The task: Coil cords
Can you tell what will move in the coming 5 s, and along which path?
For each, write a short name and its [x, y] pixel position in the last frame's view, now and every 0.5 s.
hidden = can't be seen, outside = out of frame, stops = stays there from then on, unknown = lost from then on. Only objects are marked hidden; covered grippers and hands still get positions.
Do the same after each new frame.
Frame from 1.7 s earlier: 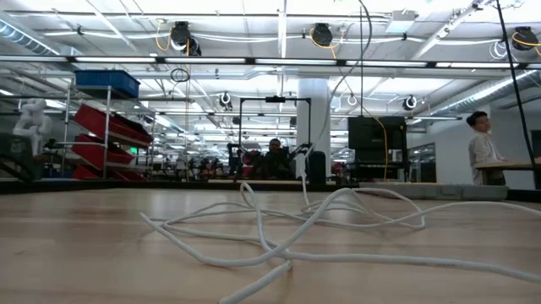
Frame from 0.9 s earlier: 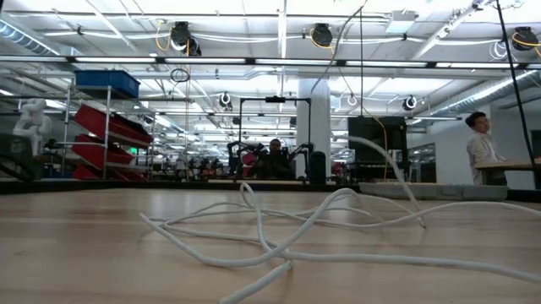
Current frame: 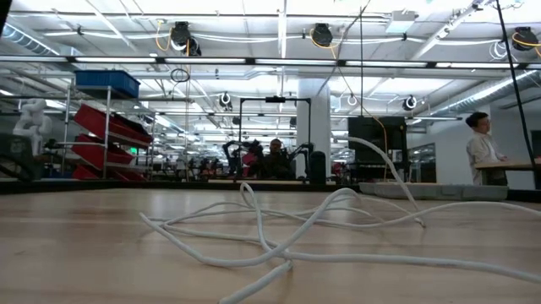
white cord: [323, 215] [322, 214] [323, 213] [319, 212] [318, 213] [312, 215] [315, 215] [318, 214] [318, 212] [315, 213] [311, 216]

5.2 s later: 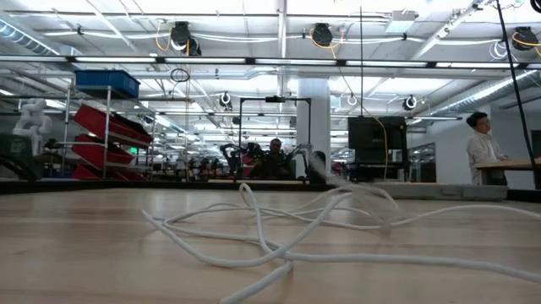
white cord: [309, 217] [308, 219] [292, 220] [285, 219] [282, 218] [279, 217] stops

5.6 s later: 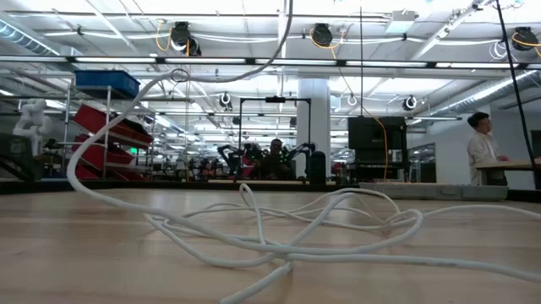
white cord: [277, 218] [277, 219] [270, 218] [265, 218] [265, 218] [263, 218] [286, 214] [302, 214] [315, 215] [327, 216] [330, 216]

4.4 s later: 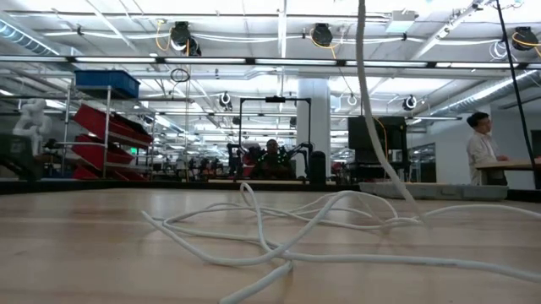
white cord: [325, 215] [332, 217] [322, 215] [320, 215] [320, 215] [320, 215] [321, 215] [322, 215] [317, 215] [312, 216] [305, 217]

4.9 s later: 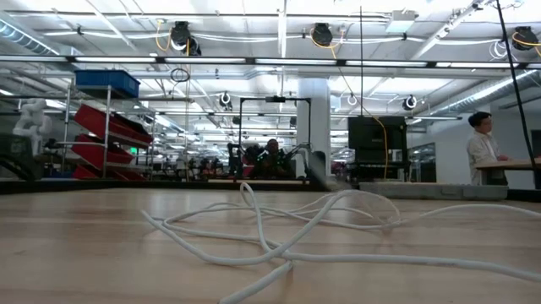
white cord: [308, 216] [292, 218] [300, 217] [294, 219] [292, 220] [292, 224] [293, 228] [294, 232] [298, 235] [302, 237] [308, 230]

